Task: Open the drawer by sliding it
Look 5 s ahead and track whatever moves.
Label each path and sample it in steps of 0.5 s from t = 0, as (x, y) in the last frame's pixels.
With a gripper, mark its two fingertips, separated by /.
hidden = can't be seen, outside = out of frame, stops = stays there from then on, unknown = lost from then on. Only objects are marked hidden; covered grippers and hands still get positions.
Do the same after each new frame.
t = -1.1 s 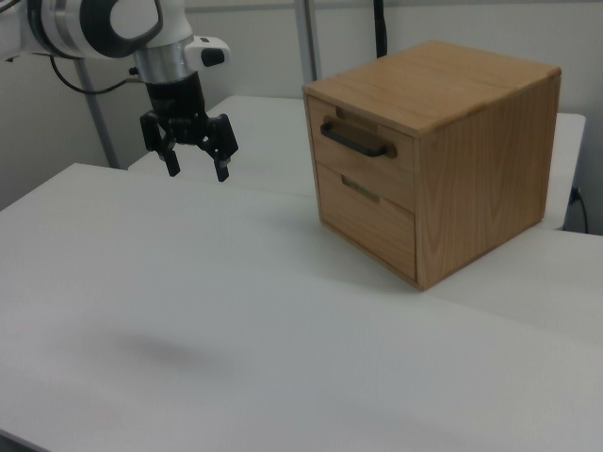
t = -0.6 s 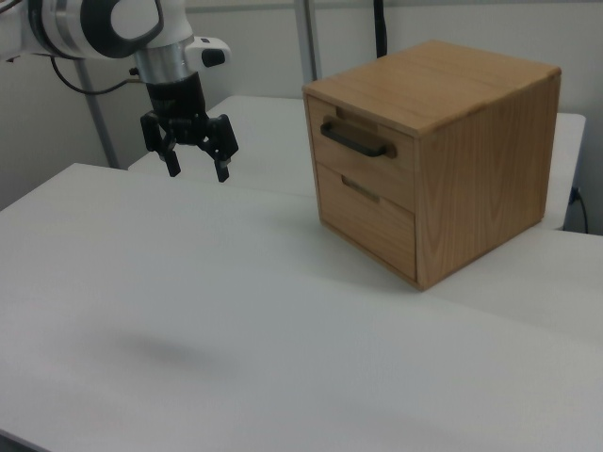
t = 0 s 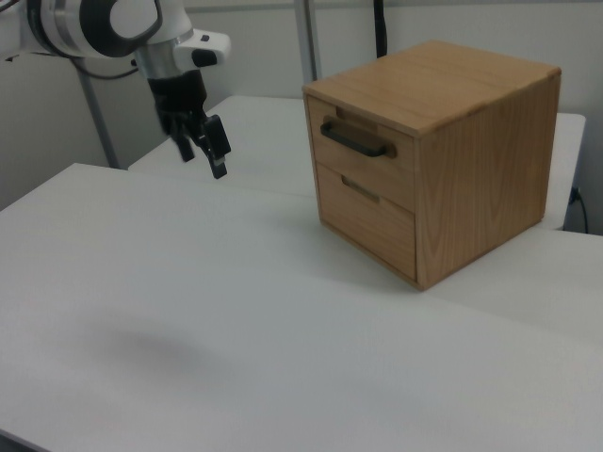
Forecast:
wooden drawer with black handle: (412, 134) (412, 134) (412, 134) (412, 134) (412, 134) (411, 134) (406, 136) (402, 138) (386, 146) (366, 155) (355, 160)
gripper: (221, 176)/(191, 161) (253, 170)/(242, 142) (283, 163)/(301, 124) (329, 150)/(346, 120) (345, 149)/(353, 135) (348, 152)/(355, 139) (349, 149)/(352, 142) (341, 152)/(345, 145) (310, 166)/(314, 160) (285, 178)/(290, 172) (276, 183)/(280, 178)

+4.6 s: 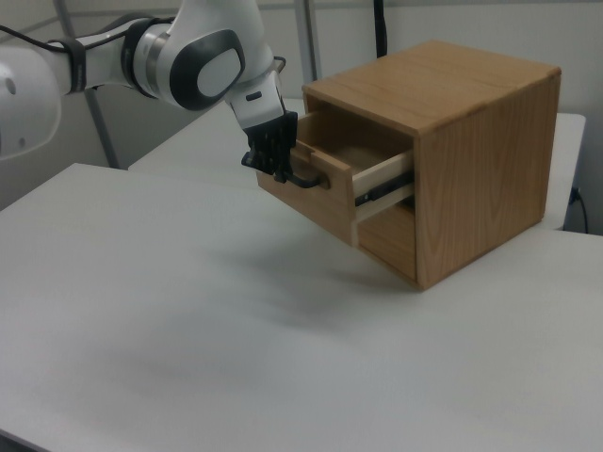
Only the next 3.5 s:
wooden drawer with black handle: (361, 157) (353, 161) (346, 164) (338, 168) (334, 170) stops
gripper: (282, 180)/(287, 174) (270, 185)/(274, 180) (256, 193)/(260, 188) (254, 195)/(258, 189) (230, 193)/(237, 171) (226, 185)/(230, 154) (214, 176)/(188, 155) (230, 176)/(185, 168)

